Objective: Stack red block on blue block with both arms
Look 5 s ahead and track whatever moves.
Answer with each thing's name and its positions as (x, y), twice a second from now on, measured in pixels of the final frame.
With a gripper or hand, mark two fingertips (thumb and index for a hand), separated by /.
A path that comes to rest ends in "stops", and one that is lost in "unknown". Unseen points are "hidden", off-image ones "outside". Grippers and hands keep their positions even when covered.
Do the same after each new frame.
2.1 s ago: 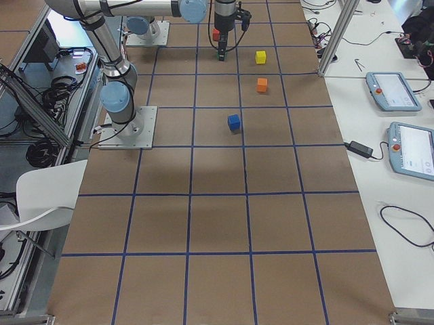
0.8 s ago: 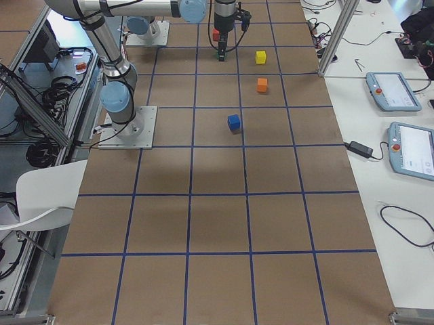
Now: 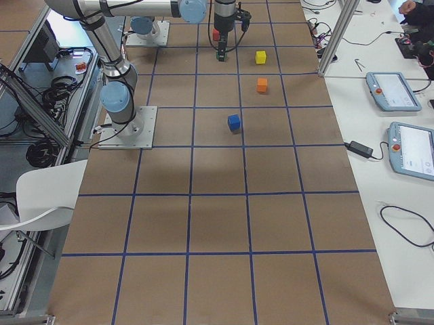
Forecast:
red block: (218, 35) (218, 35) (218, 35) (218, 35) (219, 35) (225, 41) (233, 50) (240, 59) (240, 66) (239, 72) (239, 72)
left gripper: (221, 61)/(221, 55) (221, 61)/(221, 55) (221, 61)/(221, 55) (221, 61)/(221, 55) (221, 62)/(221, 55) (221, 62)/(221, 56) (222, 62)/(222, 56) (222, 63)/(222, 57) (225, 65)/(225, 59) (228, 68)/(228, 61) (233, 72)/(233, 66)
right gripper: (219, 36)/(219, 30) (219, 37)/(219, 32) (219, 38)/(219, 32) (219, 38)/(219, 32) (220, 37)/(220, 32) (225, 44)/(225, 39) (233, 53)/(233, 47) (240, 61)/(240, 56) (239, 68)/(239, 62) (238, 72)/(238, 67) outside
human hand: (403, 6)/(400, 12) (393, 6)/(390, 11) (387, 6)/(383, 11) stops

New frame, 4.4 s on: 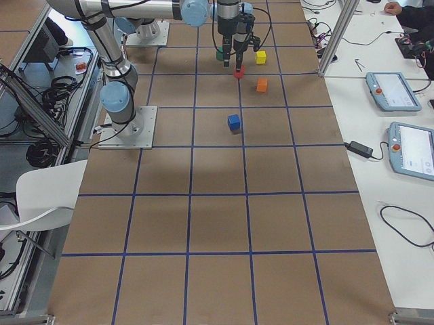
left gripper: (227, 66)/(227, 60) (232, 71)/(232, 65) (237, 76)/(237, 69) (241, 76)/(241, 69) (244, 70)/(243, 64) (243, 71)/(242, 65) (241, 72)/(240, 67) (239, 74)/(239, 69) (240, 71)/(240, 66) (241, 67)/(241, 62) (242, 76)/(241, 70)

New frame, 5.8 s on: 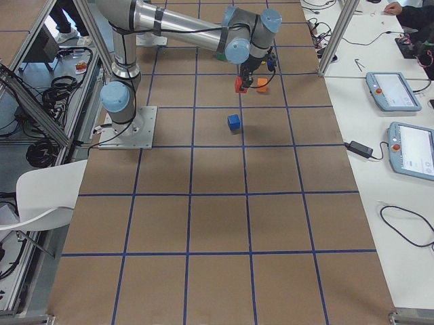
red block: (241, 85) (240, 94) (239, 102) (237, 111) (237, 112) stops
left gripper: (243, 89)/(241, 83) (242, 97)/(239, 91) (241, 106)/(238, 100) (240, 115)/(236, 108) (239, 116)/(236, 110) (239, 117)/(235, 110) (238, 118)/(235, 111) (239, 119)/(235, 111) (239, 116)/(236, 108) (240, 112)/(238, 104) (241, 108)/(239, 99)

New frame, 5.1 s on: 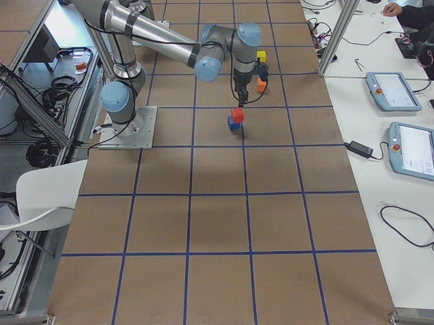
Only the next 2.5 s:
left gripper: (241, 107)/(239, 99) (235, 85)/(234, 78) (229, 69)/(229, 63) (225, 63)/(225, 57) (223, 60)/(223, 53) (222, 60)/(222, 53)

